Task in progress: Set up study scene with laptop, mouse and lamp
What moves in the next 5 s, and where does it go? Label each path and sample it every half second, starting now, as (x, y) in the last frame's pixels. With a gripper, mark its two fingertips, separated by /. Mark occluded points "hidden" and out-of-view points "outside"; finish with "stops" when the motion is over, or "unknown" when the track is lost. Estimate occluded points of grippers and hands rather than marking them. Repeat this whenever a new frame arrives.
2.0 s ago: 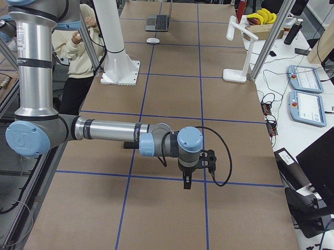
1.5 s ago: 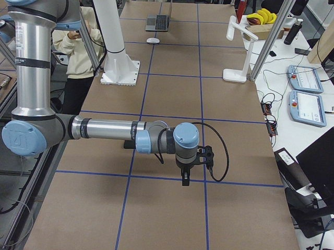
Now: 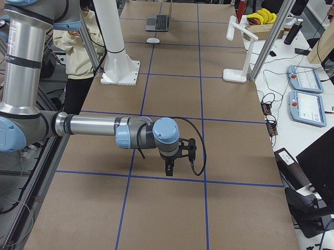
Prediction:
grey laptop: (159, 22) (159, 22) (159, 22) (160, 22) (164, 22) (167, 22) (174, 24) (184, 27) (187, 34) (191, 43) (197, 53)
robot's left gripper: outside outside outside/(176, 1) (167, 2)/(174, 3) (174, 4)/(174, 4) (178, 4)/(179, 4) outside outside (202, 7)/(203, 7) (207, 17)/(208, 17) (213, 28)/(214, 28)
robot's right gripper: (172, 153)/(171, 172) (167, 153)/(167, 172) (165, 152)/(164, 171) (164, 150)/(163, 169) (163, 150)/(162, 169) (161, 151)/(160, 169) (156, 153)/(155, 172) (151, 154)/(149, 173) (149, 156)/(147, 175) stops

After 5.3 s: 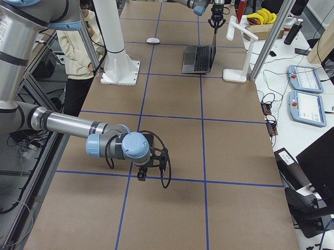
grey laptop: (200, 58) (206, 62) (207, 62) (208, 63) stops
robot's left gripper: (215, 35)/(216, 35) (219, 39)/(220, 39) (222, 42)/(223, 42) (219, 42)/(225, 41) (214, 30)/(225, 28) (215, 17)/(224, 14) (210, 14)/(216, 13) (209, 8)/(212, 8) (208, 5)/(210, 5) (206, 4)/(208, 5) (206, 2)/(207, 3)
robot's right gripper: (148, 156)/(145, 175) (147, 157)/(144, 175) (147, 157)/(144, 176) (147, 158)/(144, 177) (150, 161)/(146, 180) (154, 165)/(150, 183) (158, 162)/(154, 181) (154, 153)/(149, 170) (147, 143)/(143, 159) (144, 137)/(141, 152) (140, 137)/(138, 152)

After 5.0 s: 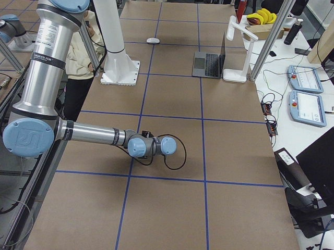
robot's right gripper: (140, 137)/(137, 152) (140, 135)/(138, 150) (141, 133)/(139, 147) (142, 135)/(141, 139) (144, 133)/(144, 133) (145, 131)/(145, 131) (143, 137)/(143, 138) (143, 133)/(144, 142) (145, 130)/(145, 144) (145, 128)/(146, 142) (145, 128)/(146, 140)

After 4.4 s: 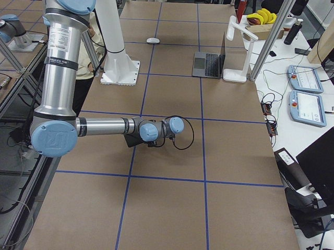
black mouse pad: (138, 136) (138, 136) (137, 135) (137, 134) (144, 131) (152, 128) (170, 114) (188, 100) (194, 88) (194, 78) (196, 81)
robot's right gripper: (145, 129)/(146, 143) (145, 128)/(146, 141) (145, 132)/(145, 137) (145, 136)/(145, 136) (147, 133)/(147, 133) (157, 126)/(157, 127) (171, 118)/(171, 119) (194, 95)/(194, 95) (199, 76)/(199, 77) (196, 69)/(196, 69) (201, 64)/(201, 64)

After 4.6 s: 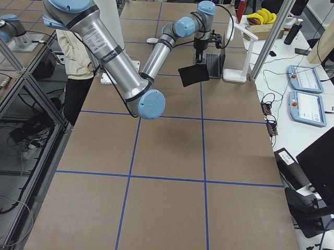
black mouse pad: (194, 75) (197, 83) (200, 91) (202, 96) stops
robot's left gripper: outside outside outside outside outside outside/(198, 2) (186, 8)/(188, 12) (174, 17)/(176, 22) (165, 27)/(166, 33) (159, 31)/(159, 37) (156, 36)/(155, 42)
robot's right gripper: (197, 67)/(197, 67) (202, 64)/(203, 64) (209, 63)/(209, 65) (209, 62)/(210, 70) (206, 78)/(207, 88) (193, 102)/(196, 113) (180, 123)/(185, 135) (171, 136)/(176, 149) (168, 139)/(173, 152) stops

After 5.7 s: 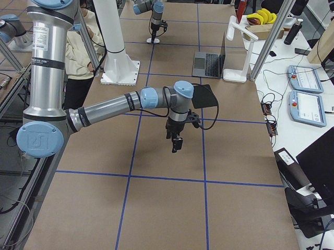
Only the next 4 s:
white computer mouse: (153, 41) (153, 40) (154, 39) (159, 41) (168, 46) (177, 55) (185, 66) (193, 77) (198, 80)
robot's left gripper: (154, 38)/(153, 44) (154, 40)/(153, 44) (153, 39)/(152, 42) (159, 40)/(158, 43) (169, 47)/(168, 50) (178, 55)/(178, 58) (187, 64)/(188, 68) (193, 76)/(194, 80) (197, 80)/(198, 84)
robot's right gripper: (168, 140)/(174, 152) (169, 139)/(174, 152) (169, 140)/(174, 152) (168, 144)/(172, 158) (168, 155)/(171, 171) (169, 158)/(172, 175) (173, 156)/(176, 173) (179, 153)/(181, 169) (180, 153)/(183, 169)

